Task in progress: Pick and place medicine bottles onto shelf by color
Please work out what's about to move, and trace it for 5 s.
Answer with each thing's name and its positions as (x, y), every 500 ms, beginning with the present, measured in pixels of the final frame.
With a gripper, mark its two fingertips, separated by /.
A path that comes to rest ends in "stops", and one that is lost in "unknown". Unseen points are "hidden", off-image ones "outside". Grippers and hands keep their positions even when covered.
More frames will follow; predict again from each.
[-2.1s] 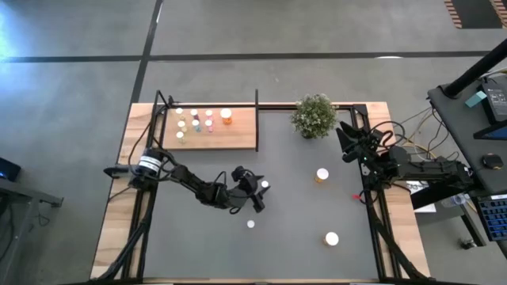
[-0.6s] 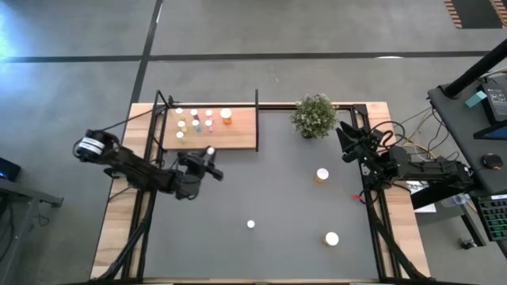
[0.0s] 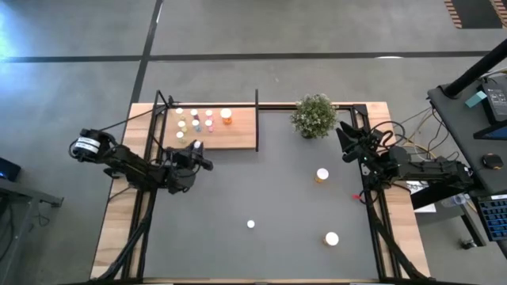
robot's left gripper: (197, 140)/(202, 142) (196, 134)/(201, 135) (195, 133)/(200, 134) (192, 133)/(197, 134) (192, 133)/(198, 134) (191, 132)/(199, 133) (188, 127)/(196, 128) (204, 124)/(210, 129) (233, 149)/(237, 157) (255, 205)/(256, 215) (255, 215)/(258, 224)

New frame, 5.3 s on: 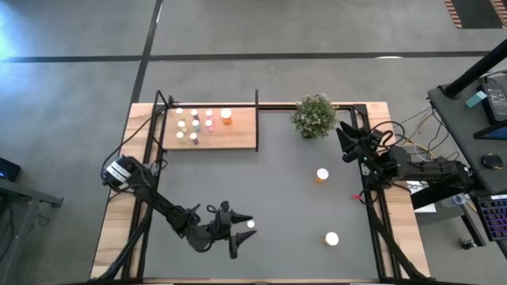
small pink bottle with white cap: (250, 225) (250, 225) (250, 225) (250, 224) (250, 222) (250, 220) (247, 190) (237, 158) (222, 142) (213, 139) (209, 138)
robot's left gripper: (253, 217)/(256, 229) (250, 218)/(253, 231) (250, 219)/(253, 231) (253, 215)/(257, 227) (254, 219)/(256, 226) (255, 218)/(256, 224) (250, 187)/(254, 191) (239, 153)/(243, 156) (221, 134)/(225, 137) (213, 133)/(217, 134) (208, 132)/(212, 134)

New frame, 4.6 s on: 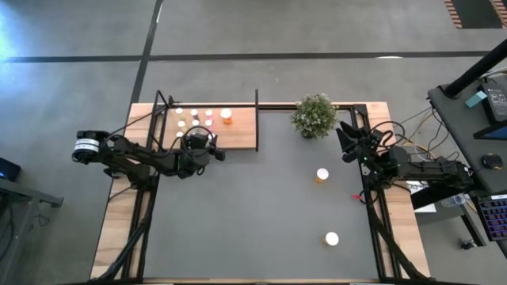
robot's left gripper: (212, 133)/(216, 135) (207, 132)/(212, 133) (207, 132)/(212, 133) (207, 132)/(213, 133) (207, 130)/(214, 131) (206, 121)/(213, 124) (214, 111)/(221, 114) (226, 107)/(232, 113) (203, 95)/(210, 101) (204, 98)/(210, 103) (210, 102)/(215, 106)
robot's right gripper: (336, 129)/(340, 122) (336, 129)/(340, 122) (336, 129)/(340, 122) (336, 129)/(340, 122) (336, 129)/(340, 122) (336, 129)/(340, 122) (336, 129)/(340, 122) (336, 129)/(340, 122) (348, 122)/(349, 117) (356, 120)/(351, 117) (355, 123)/(350, 118)

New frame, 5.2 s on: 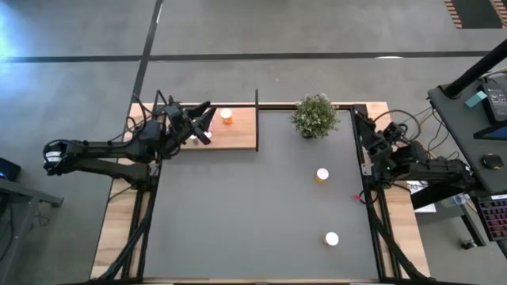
robot's right gripper: (358, 123)/(354, 115) (337, 132)/(343, 128) (329, 151)/(339, 147) (325, 162)/(334, 156) (322, 168)/(332, 162) (318, 171)/(331, 162) (315, 176)/(327, 165) (313, 180)/(323, 168) (312, 181)/(321, 170) (311, 178)/(317, 171) (288, 169)/(293, 160)

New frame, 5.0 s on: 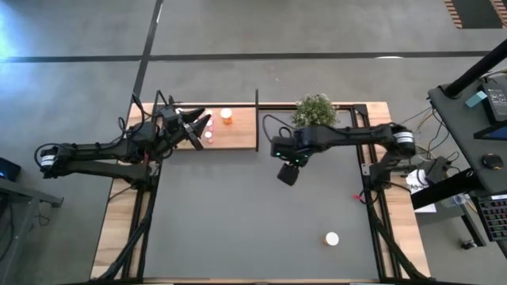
robot's left gripper: (204, 108)/(209, 113) (204, 109)/(209, 114) (204, 109)/(209, 114) (200, 108)/(205, 114) (197, 107)/(201, 112) (197, 108)/(202, 113) (198, 108)/(203, 113) (196, 107)/(201, 113) (191, 105)/(196, 111) (197, 108)/(200, 111) (198, 109)/(202, 112)
robot's right gripper: (288, 169)/(293, 160) (278, 166)/(280, 156) (261, 165)/(261, 154) (244, 170)/(243, 159) (236, 173)/(236, 163) (233, 173)/(234, 161) (238, 171)/(240, 158) (258, 162)/(262, 150) (287, 181)/(292, 169) (315, 226)/(323, 217) (326, 241)/(334, 232)

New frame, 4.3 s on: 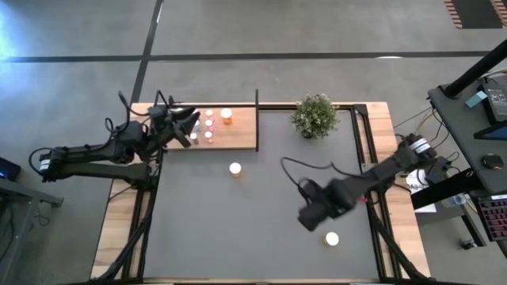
orange pill bottle with white cap: (330, 239) hidden hidden hidden hidden hidden hidden hidden hidden hidden (256, 178)
robot's right gripper: (310, 209)/(317, 199) (325, 238)/(333, 230) (326, 242)/(334, 234) (327, 247)/(335, 238) (326, 250)/(334, 241) (326, 249)/(332, 240) (293, 213)/(299, 204) (266, 182)/(272, 173) (253, 178)/(258, 170) (249, 178)/(254, 170) (247, 178)/(253, 168)

